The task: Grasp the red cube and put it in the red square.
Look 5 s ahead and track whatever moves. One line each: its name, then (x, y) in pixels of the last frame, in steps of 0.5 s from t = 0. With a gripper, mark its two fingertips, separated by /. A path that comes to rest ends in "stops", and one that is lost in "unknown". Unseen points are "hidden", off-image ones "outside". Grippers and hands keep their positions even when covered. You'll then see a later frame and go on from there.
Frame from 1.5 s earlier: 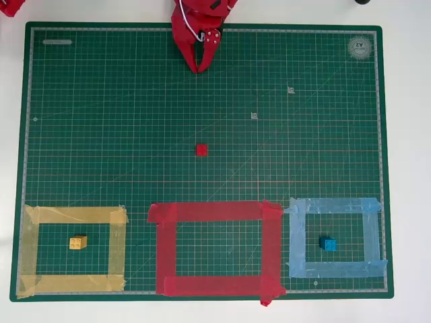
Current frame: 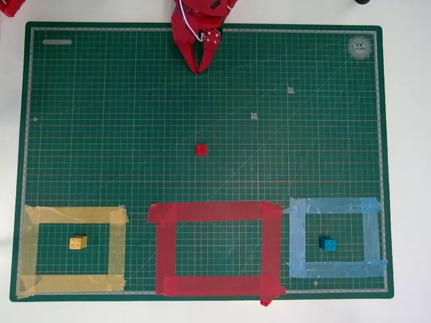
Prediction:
gripper: (197, 74)/(197, 74) (197, 74)/(197, 74) (197, 74)/(197, 74) (196, 83)/(196, 83) (192, 132)/(192, 132) (198, 134)/(198, 134) (200, 134)/(200, 134) (201, 140)/(205, 140) (203, 141)/(216, 141) (201, 141)/(214, 141) (201, 150)/(214, 150)

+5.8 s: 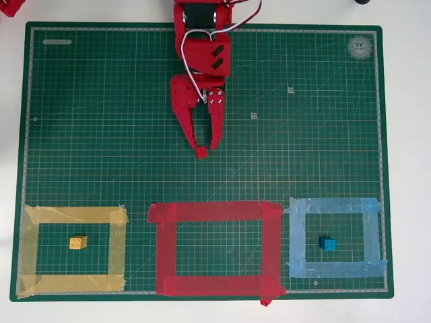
red cube: (201, 152) (201, 152) (201, 152) (201, 152) (200, 152) (199, 153) (197, 166) (200, 199) (209, 223) (219, 234) (224, 237)
gripper: (197, 150)/(211, 150) (195, 151)/(208, 152) (195, 153)/(213, 154) (195, 155)/(217, 156) (195, 157)/(211, 157) (195, 156)/(204, 157) (194, 172)/(202, 172) (191, 219)/(200, 220) (207, 225)/(216, 227) (217, 237)/(225, 238) (219, 242)/(228, 241)

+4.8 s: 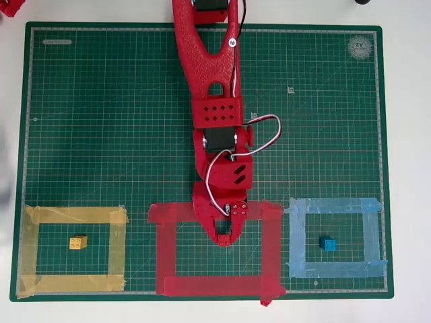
red cube: (224, 240) (223, 235) (223, 232) (222, 231) (218, 231) (215, 231) stops
gripper: (219, 244)/(228, 244) (219, 240)/(227, 239) (219, 236)/(227, 235) (217, 235)/(226, 235) (213, 235)/(221, 235) (212, 235)/(221, 235) (207, 235)/(221, 235) (207, 234)/(222, 235) (209, 226)/(225, 227) (209, 215)/(209, 215) (209, 216)/(209, 216)

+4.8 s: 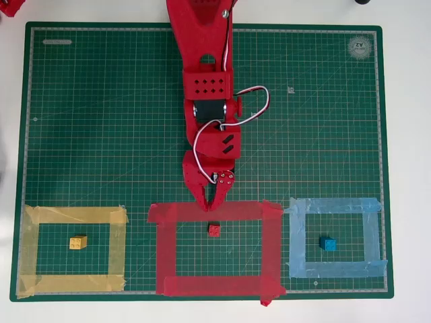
red cube: (214, 230) (214, 230) (214, 230) (214, 230) (213, 234) (212, 238) (212, 240) stops
gripper: (209, 213)/(209, 213) (210, 220)/(210, 220) (219, 221)/(219, 221) (219, 225)/(219, 225) (217, 230)/(217, 230) (208, 234)/(208, 234) (211, 235)/(211, 235) (215, 238)/(215, 238) (218, 238)/(218, 238) (226, 201)/(226, 201) (217, 139)/(217, 139)

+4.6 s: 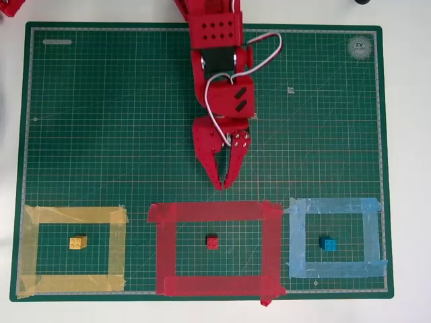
gripper: (224, 190)/(224, 190) (216, 130)/(216, 130) (210, 113)/(210, 113) (201, 107)/(201, 107) (200, 102)/(200, 102) (200, 102)/(200, 102) (198, 102)/(198, 102) (198, 102)/(198, 102) (198, 102)/(198, 102) (196, 100)/(196, 100) (200, 77)/(200, 77)

